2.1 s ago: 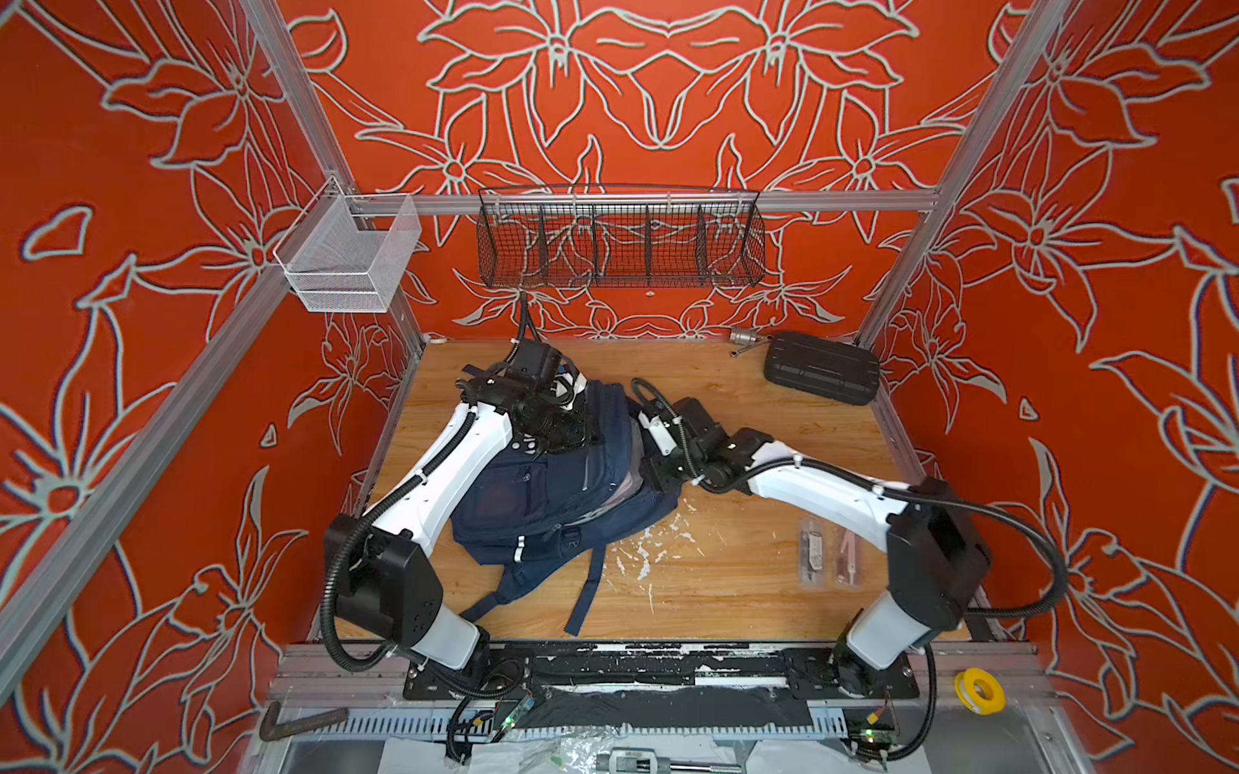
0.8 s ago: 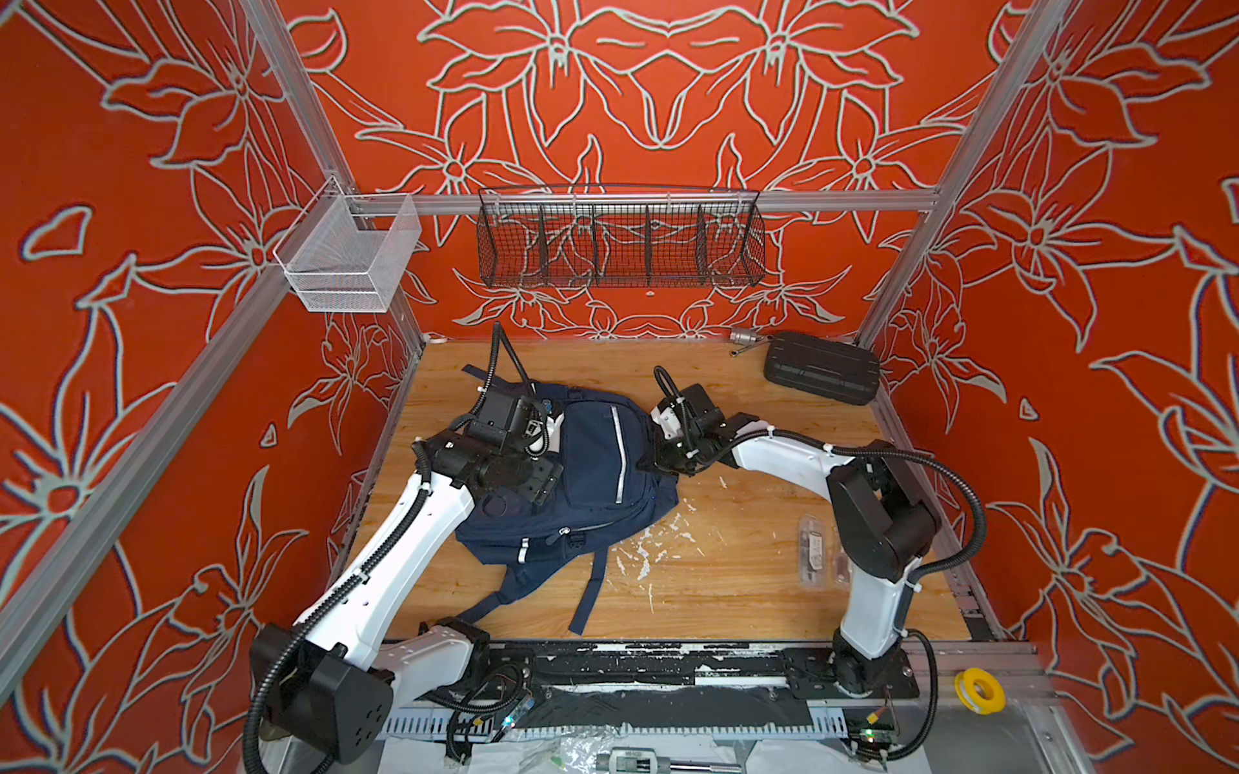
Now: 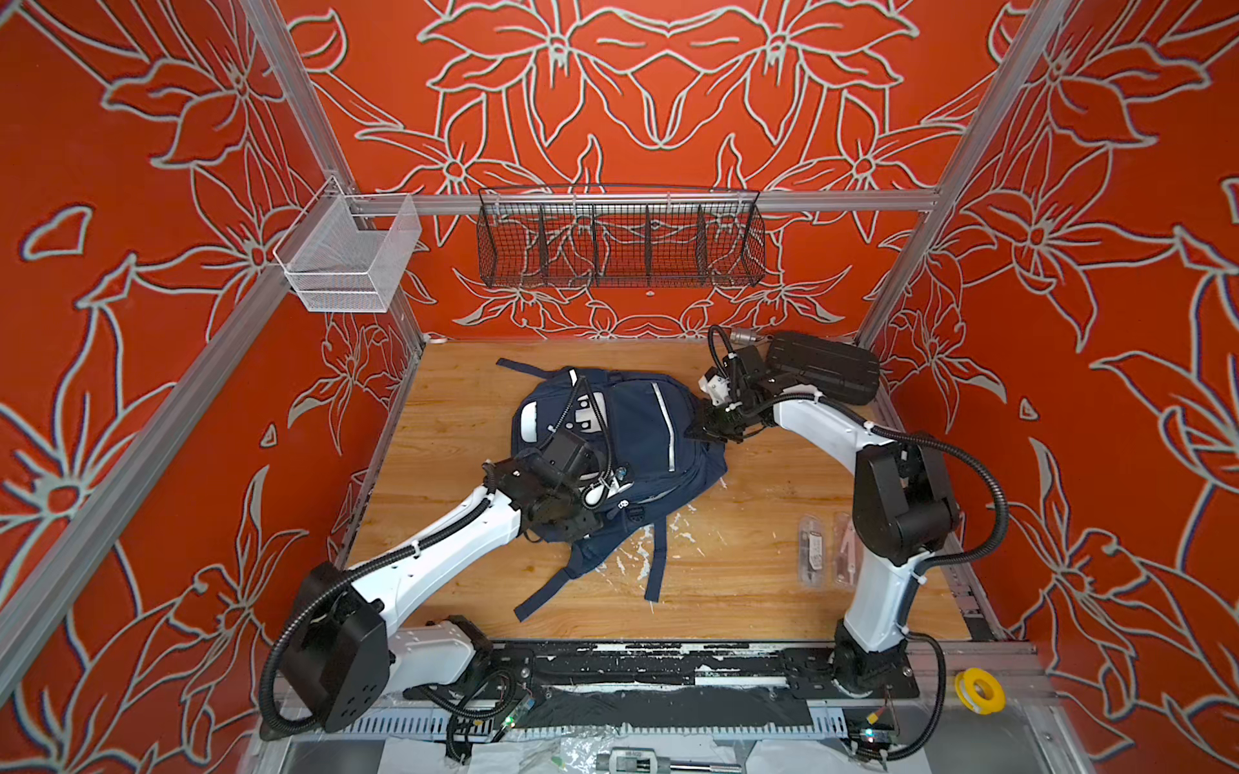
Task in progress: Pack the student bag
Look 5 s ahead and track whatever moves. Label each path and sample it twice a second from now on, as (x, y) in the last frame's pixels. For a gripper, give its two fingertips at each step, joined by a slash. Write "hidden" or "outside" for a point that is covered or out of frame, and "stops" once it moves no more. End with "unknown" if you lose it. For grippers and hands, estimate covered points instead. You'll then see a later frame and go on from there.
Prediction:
robot's left gripper: (586, 489)/(596, 522) (591, 486)/(597, 520) (589, 483)/(590, 484) (600, 478)/(601, 479) (610, 480)/(611, 481) (625, 474)/(626, 475) (635, 471)/(636, 472) stops
robot's right gripper: (684, 435)/(687, 436) (681, 430)/(697, 434) (691, 423)/(709, 427) (679, 450)/(695, 443) (642, 493)/(650, 481) (643, 492)/(650, 480) (653, 477)/(662, 466) (647, 467)/(652, 460) (663, 455)/(663, 455) (664, 460)/(664, 460) (659, 466)/(669, 454)

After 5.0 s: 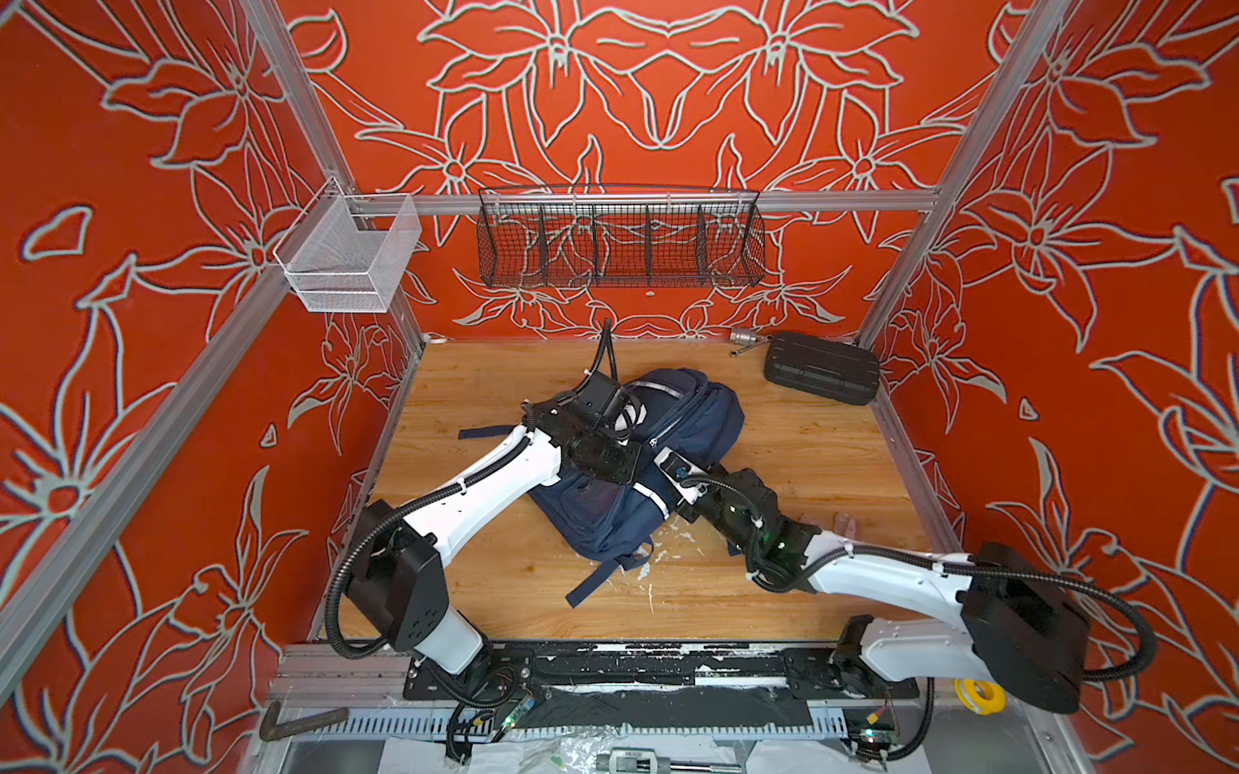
navy blue backpack: (631, 457) (631, 457) (631, 458) (631, 459) (630, 464) (627, 474) (624, 477) (622, 478) (617, 480) (605, 485) (604, 486)
robot's left gripper: (639, 473)/(640, 473) (645, 473)/(647, 473) (646, 474)/(647, 474) (646, 475)/(647, 475) (643, 477)/(644, 478) (629, 489)/(630, 490) (623, 495)/(624, 496) (620, 494)/(621, 495) (618, 496)/(619, 497) (599, 501)/(600, 501) (589, 510)/(590, 511)
robot's right gripper: (659, 466)/(669, 454) (655, 466)/(667, 452) (664, 446)/(666, 445) (674, 448)/(674, 448) (665, 461)/(672, 453) (656, 478)/(665, 466) (646, 487)/(652, 478) (641, 480)/(643, 476) (639, 480)/(640, 479) (664, 464)/(666, 463) (691, 458)/(693, 457)

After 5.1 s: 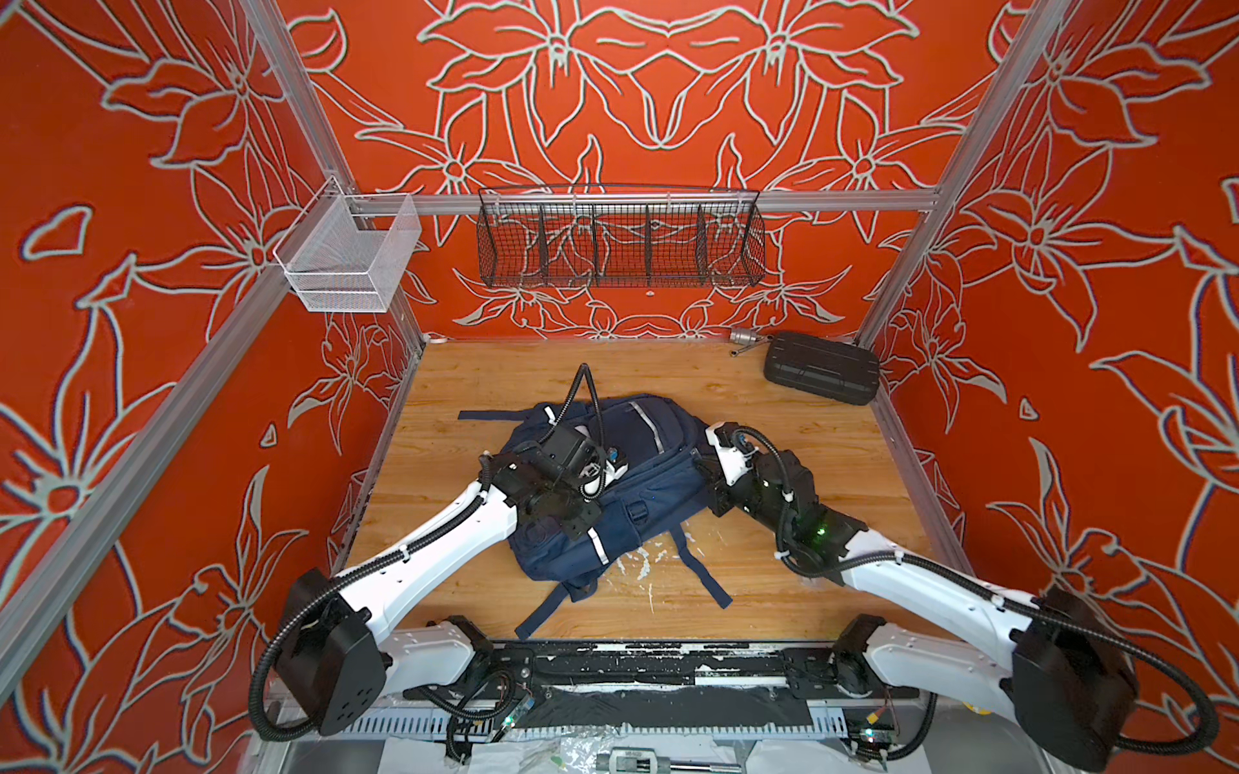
navy blue backpack: (604, 486) (602, 461) (598, 459) (598, 459) (596, 457) (593, 455) (595, 455) (602, 456) (619, 445) stops
robot's left gripper: (591, 507)/(592, 509) (577, 473)/(589, 491) (574, 470)/(617, 467) (607, 505)/(625, 469) (641, 479)/(648, 449) (634, 471)/(635, 465) (616, 479)/(618, 474) (607, 470)/(610, 466) (587, 452)/(608, 437) (587, 487)/(610, 451) (630, 498)/(641, 471)
robot's right gripper: (695, 460)/(696, 459) (674, 471)/(675, 470) (670, 470)/(672, 469) (668, 472)/(670, 471) (664, 475)/(665, 474) (666, 478)/(667, 477) (690, 457)/(691, 456) (698, 452)/(699, 452) (688, 474)/(690, 473) (671, 479)/(672, 478) (669, 481)/(670, 480)

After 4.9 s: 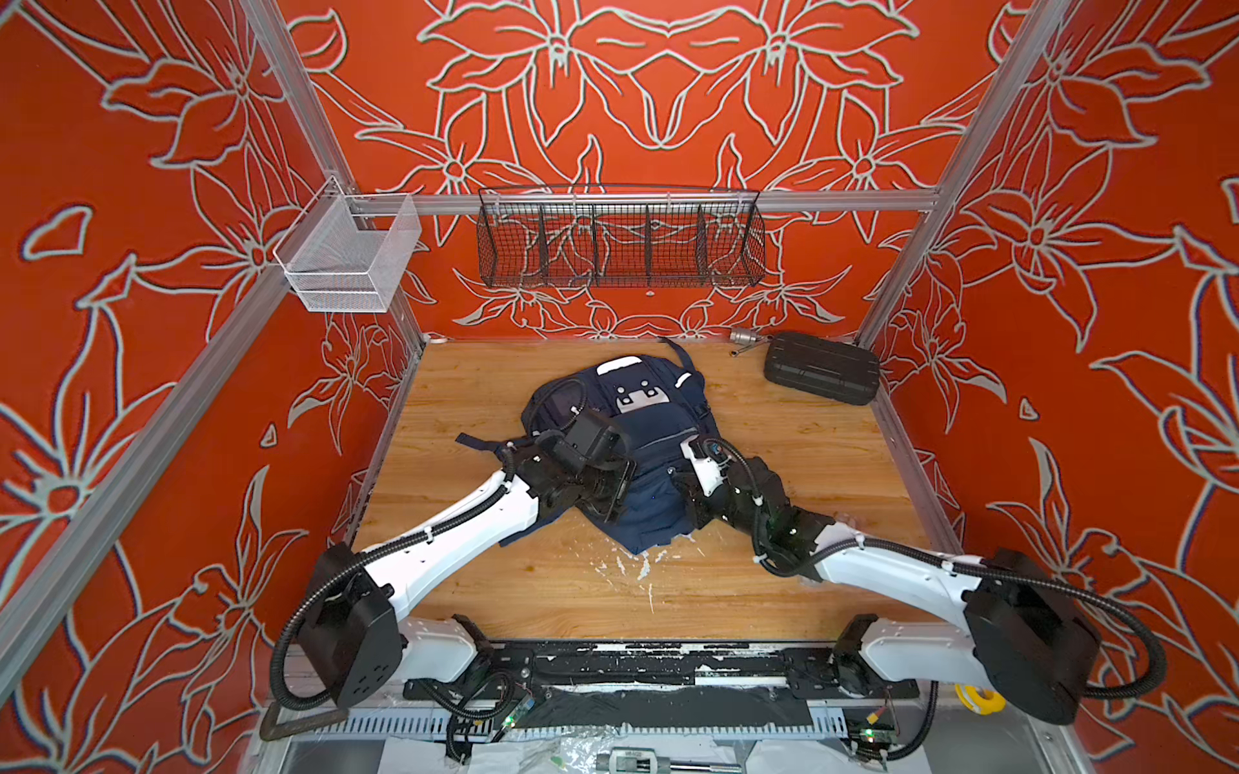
robot's left gripper: (626, 501)/(638, 472) (640, 491)/(645, 479) (625, 479)/(625, 478) (581, 475)/(581, 475) (567, 468)/(571, 463) (578, 496)/(595, 469) (612, 495)/(626, 466) (625, 482)/(626, 481) (612, 486)/(612, 485) stops
robot's right gripper: (670, 480)/(671, 479) (667, 483)/(668, 482) (682, 470)/(683, 469) (684, 447)/(685, 447) (682, 469)/(684, 469) (665, 476)/(667, 476) (666, 476)/(667, 475) (664, 478)/(666, 477) (688, 469)/(689, 468) stops

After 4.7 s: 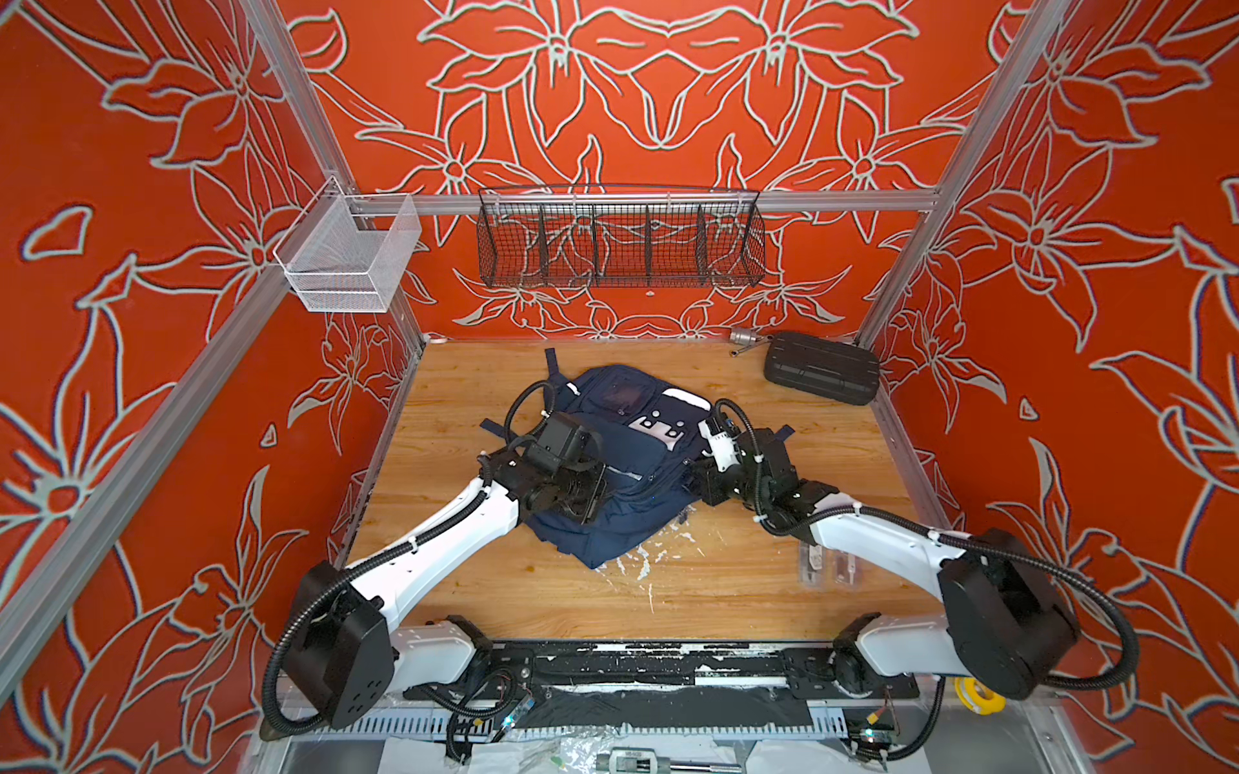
robot's left gripper: (612, 491)/(613, 490) (612, 498)/(618, 487) (583, 470)/(618, 453) (597, 444)/(616, 483) (600, 457)/(600, 498) (602, 483)/(601, 485) (600, 467)/(600, 468) stops
robot's right gripper: (691, 467)/(692, 466) (690, 463)/(691, 463) (701, 453)/(728, 438) (701, 465)/(727, 450) (696, 468)/(721, 452) (691, 474)/(710, 455) (670, 483)/(681, 461) (659, 479)/(669, 458) (654, 480)/(659, 465) (650, 475)/(651, 470) (644, 481)/(646, 474)

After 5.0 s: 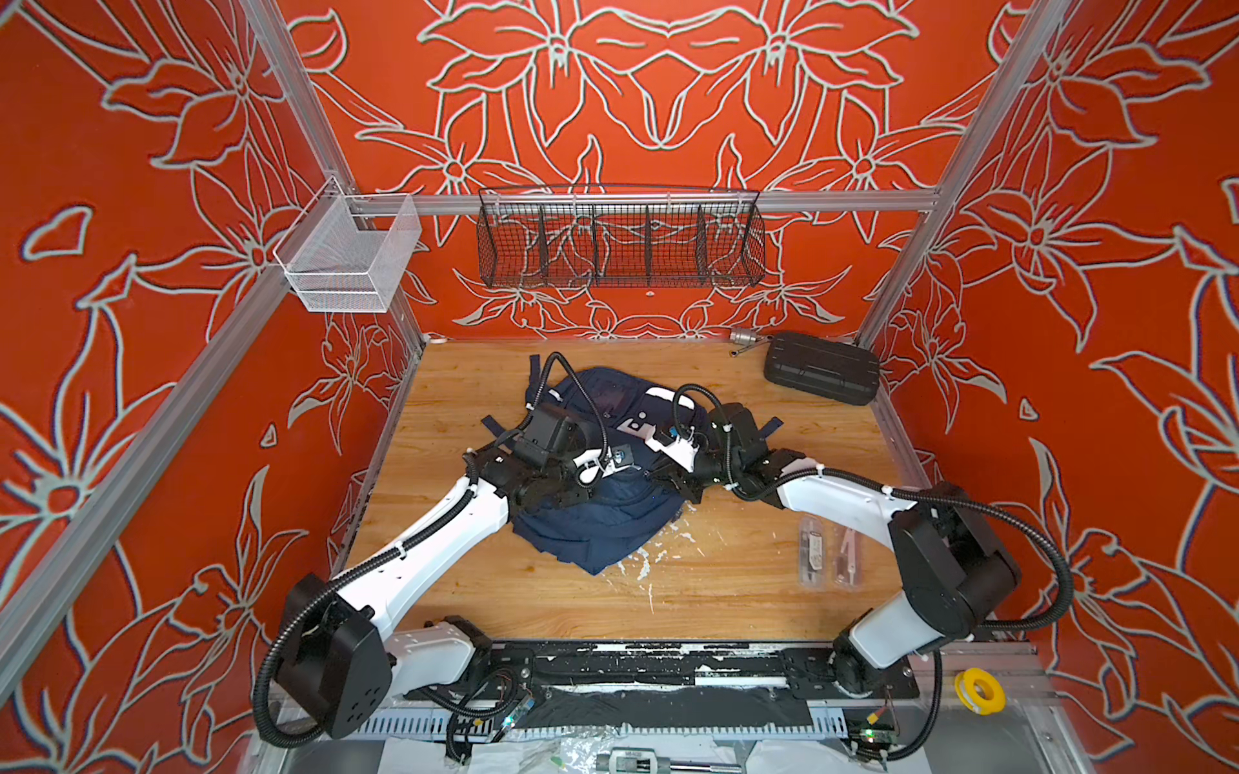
navy blue backpack: (604, 462) (602, 464) (601, 469) (601, 473) (604, 475) (606, 474) (603, 468) (594, 476) (585, 488) stops
robot's left gripper: (595, 471)/(595, 472) (593, 470)/(594, 471) (603, 481)/(604, 482) (613, 483)/(613, 483) (588, 466)/(606, 495) (575, 477)/(587, 507) (584, 484)/(584, 485) (581, 482)/(582, 482) (609, 499)/(609, 500) (614, 490)/(614, 491) (600, 458)/(620, 462)
robot's right gripper: (644, 481)/(646, 474) (646, 476)/(646, 474) (652, 469)/(653, 467) (651, 476)/(652, 475) (663, 468)/(664, 467) (663, 468)/(663, 466) (659, 464)/(660, 463) (650, 474)/(651, 472) (650, 443)/(651, 442) (642, 461)/(642, 460) (637, 482)/(638, 480)

